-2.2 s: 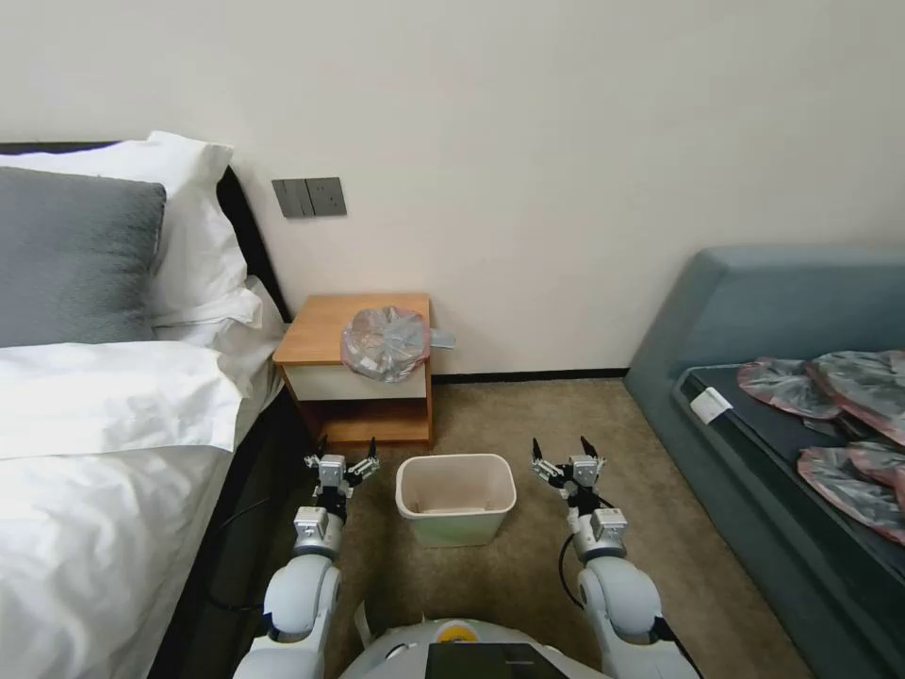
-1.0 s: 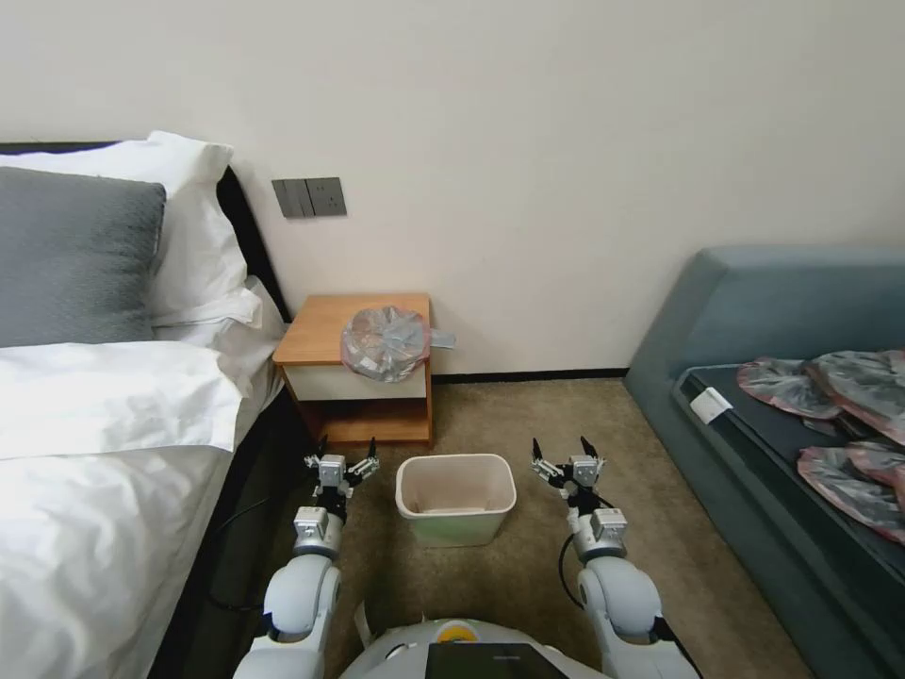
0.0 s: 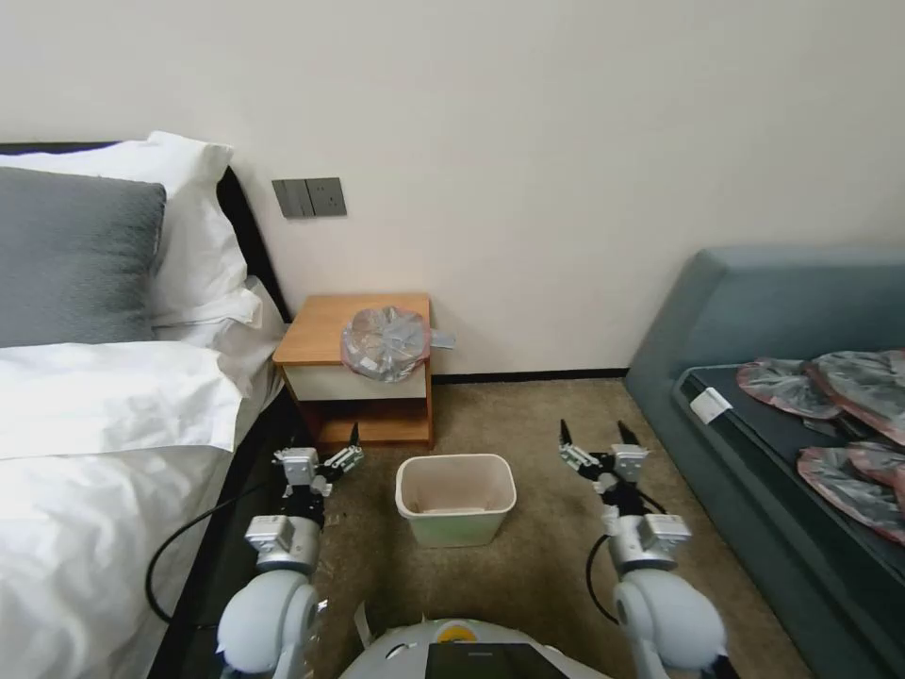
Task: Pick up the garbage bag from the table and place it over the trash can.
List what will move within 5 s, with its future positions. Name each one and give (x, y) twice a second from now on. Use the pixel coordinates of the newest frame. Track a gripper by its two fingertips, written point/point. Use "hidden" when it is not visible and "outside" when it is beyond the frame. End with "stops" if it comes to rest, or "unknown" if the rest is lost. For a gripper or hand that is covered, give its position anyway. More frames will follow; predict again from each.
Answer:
gray garbage bag with pink rim: (389, 344) (389, 344) (389, 344) (389, 344) (389, 344) (389, 344) (389, 344) (389, 344) (386, 353) (384, 386) (395, 439)
robot's left gripper: (305, 426)/(358, 424) (281, 422)/(341, 416) (282, 421)/(343, 419) (276, 432)/(337, 429) (270, 438)/(332, 433) (270, 443)/(331, 437) (268, 444)/(331, 438) (270, 440)/(332, 435) (270, 440)/(331, 434) (275, 438)/(336, 433) (281, 421)/(342, 419)
robot's right gripper: (615, 424)/(560, 422) (654, 417)/(589, 412) (615, 407)/(565, 396) (566, 389)/(537, 370) (521, 372)/(504, 347) (473, 359)/(463, 331) (457, 356)/(450, 329) (447, 343)/(444, 330) (442, 335)/(442, 335) (444, 370)/(444, 370) (437, 418)/(437, 418)

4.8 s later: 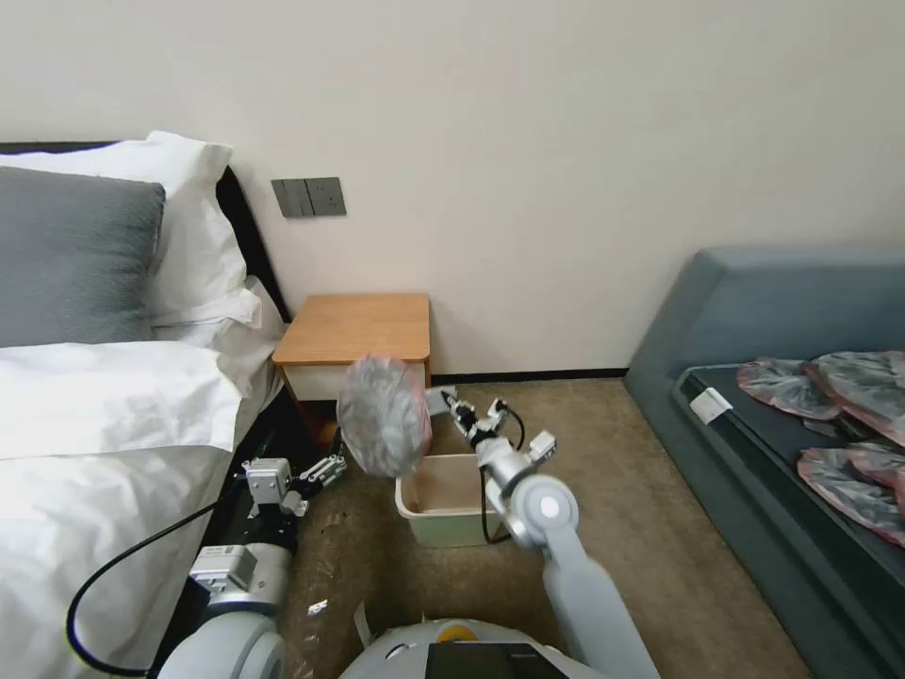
gray garbage bag with pink rim: (387, 414) (406, 477) (400, 487) (400, 484) (402, 483) (403, 482) (404, 481) (416, 480) (424, 479) (431, 478) (436, 479)
robot's left gripper: (278, 430)/(339, 427) (282, 416)/(342, 415) (283, 411)/(344, 411) (288, 414)/(348, 414) (320, 428)/(373, 429) (340, 464)/(377, 464) (350, 478)/(386, 478) (363, 477)/(397, 478) (374, 477)/(407, 478) (383, 477)/(415, 478) (390, 481)/(422, 482)
robot's right gripper: (442, 394)/(442, 394) (446, 436)/(445, 436) (460, 457)/(455, 454) (489, 466)/(470, 448) (520, 465)/(493, 438) (536, 466)/(510, 438) (538, 469)/(511, 440) (543, 466)/(517, 436) (545, 470)/(518, 440) (544, 476)/(515, 447) (544, 479)/(515, 450)

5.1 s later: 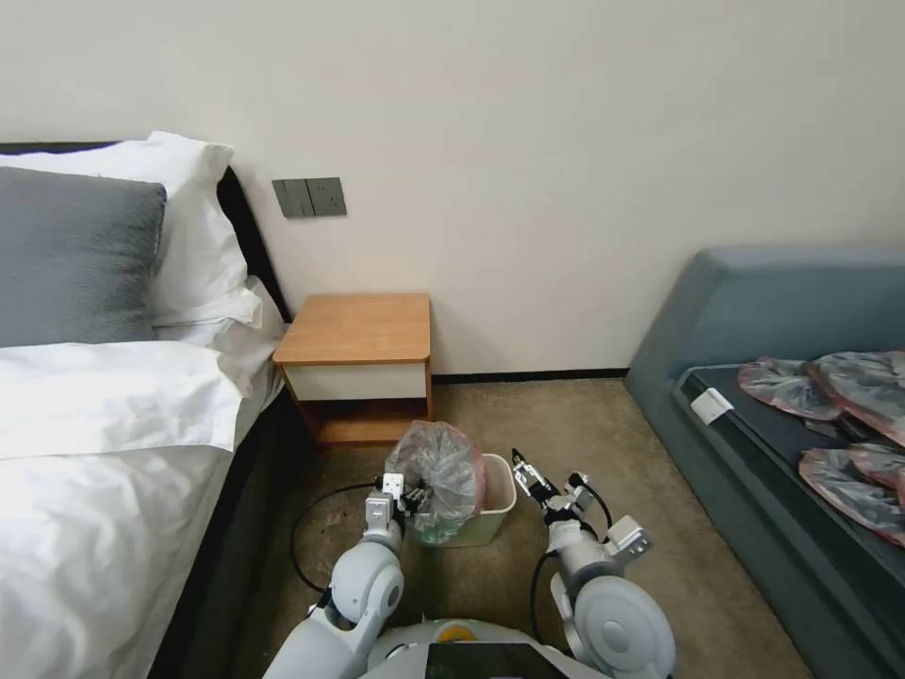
gray garbage bag with pink rim: (437, 480) (438, 477) (437, 477) (427, 478) (408, 444) (399, 425) (398, 416) (397, 418) (405, 414) (414, 409) (426, 407)
pale green trash can: (455, 498) (455, 498) (454, 499) (451, 494) (430, 458) (422, 439) (423, 432) stops
robot's left gripper: (390, 480)/(422, 481) (393, 475)/(424, 476) (399, 482)/(418, 482) (401, 484)/(405, 484) (372, 436)/(375, 436) (367, 418)/(370, 417) (365, 411)/(367, 411) (364, 414)/(367, 414) (367, 419)/(369, 418) (369, 427)/(371, 426) (369, 427)/(371, 427)
robot's right gripper: (544, 479)/(515, 450) (546, 480)/(517, 450) (546, 479)/(518, 449) (549, 471)/(521, 442) (504, 432)/(475, 414) (463, 426)/(433, 413) (463, 417)/(430, 406) (452, 403)/(423, 394) (439, 401)/(429, 398) (448, 390)/(448, 390) (491, 367)/(491, 367)

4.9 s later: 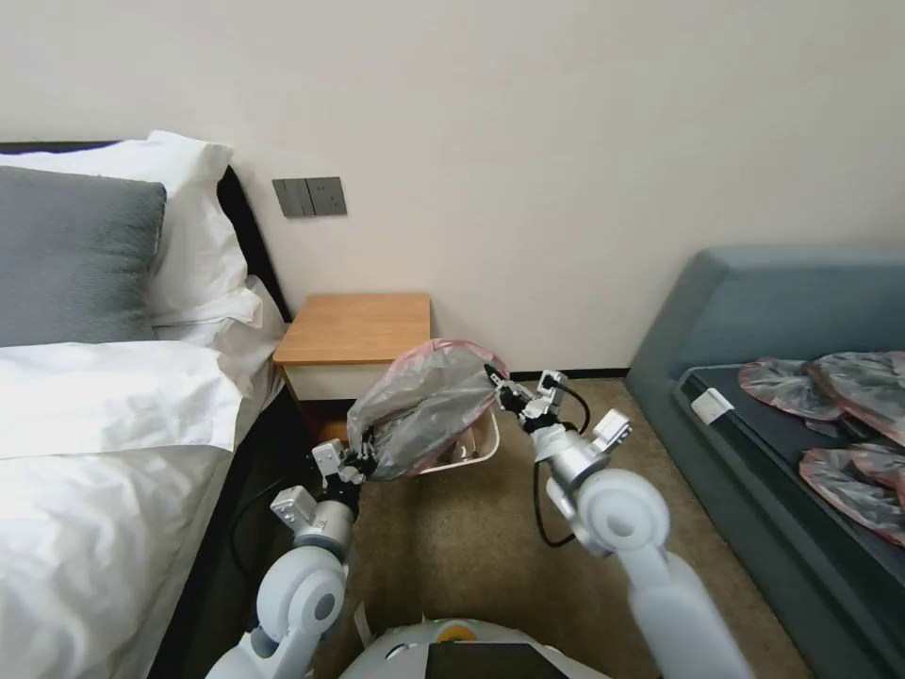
gray garbage bag with pink rim: (424, 406) (432, 411) (432, 411) (428, 411) (429, 413) (432, 422) (434, 423) (435, 420) (431, 413) (430, 405) (430, 402)
pale green trash can: (427, 431) (426, 424) (429, 424) (430, 430) (433, 428) (434, 426) (434, 425) (435, 420) (431, 414) (428, 409) (428, 406)
robot's left gripper: (369, 428)/(371, 427) (363, 422)/(365, 421) (371, 423)/(373, 423) (373, 421)/(375, 421) (376, 416)/(378, 416) (376, 413)/(377, 413) (377, 415)/(378, 414) (379, 411)/(381, 410) (373, 409)/(374, 409) stops
robot's right gripper: (485, 366)/(485, 366) (500, 378)/(500, 378) (498, 375)/(498, 375) (503, 376)/(489, 369) (521, 396)/(493, 379) (532, 420)/(503, 404) (532, 427)/(499, 419) (531, 425)/(500, 417) (529, 415)/(496, 410) (538, 402)/(514, 386) (524, 398)/(510, 375)

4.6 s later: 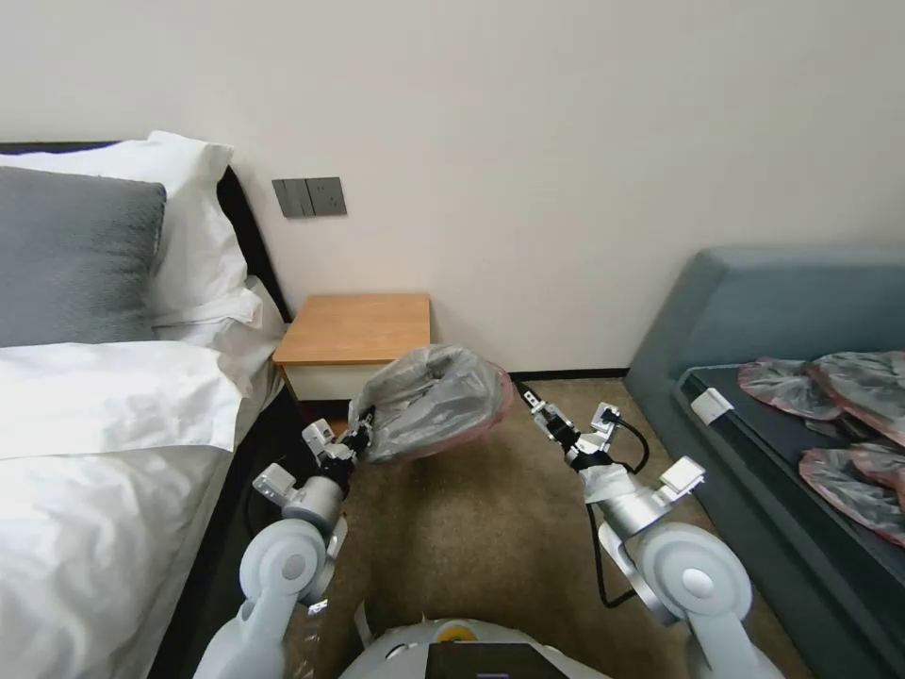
robot's right gripper: (537, 402)/(518, 381) (521, 396)/(506, 373) (512, 384)/(496, 365) (515, 371)/(509, 363) (513, 369)/(513, 369) (512, 381)/(512, 381) (527, 362)/(525, 354) (516, 378)/(510, 354) (510, 377)/(505, 356) (506, 369)/(504, 363) (507, 381)/(507, 381)

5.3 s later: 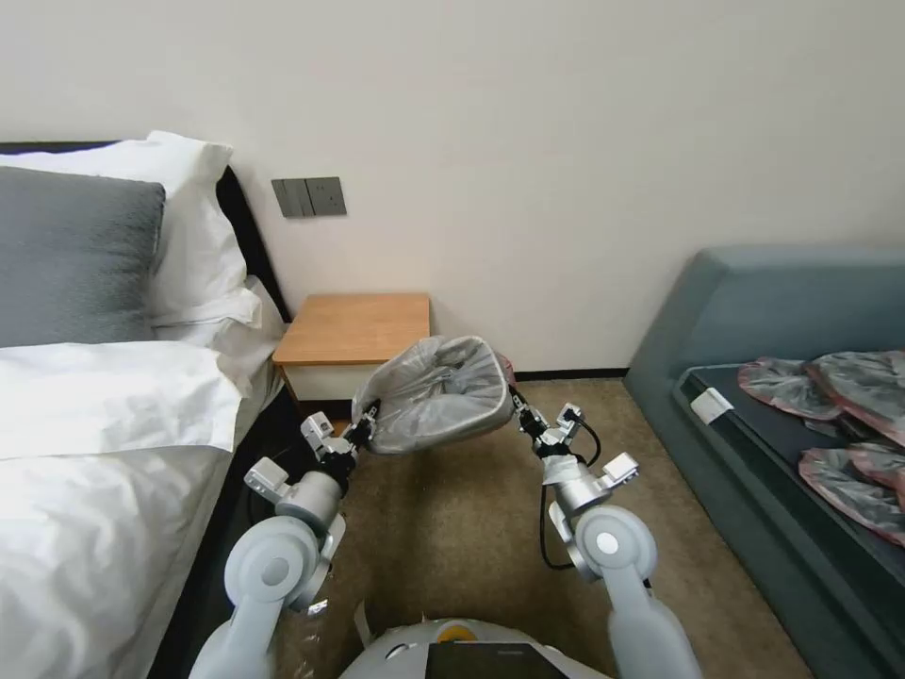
gray garbage bag with pink rim: (436, 395) (433, 396) (417, 409) (421, 415) (425, 422) (428, 422) (432, 420) (433, 419) (435, 420) stops
pale green trash can: (433, 397) (433, 397) (419, 412) (422, 419) (426, 426) (430, 426) (433, 424) stops
robot's right gripper: (509, 387)/(509, 387) (515, 392)/(513, 391) (539, 394)/(525, 384) (479, 378)/(440, 406) (421, 407)/(403, 439) (414, 422)/(412, 425) (410, 419)/(410, 419) stops

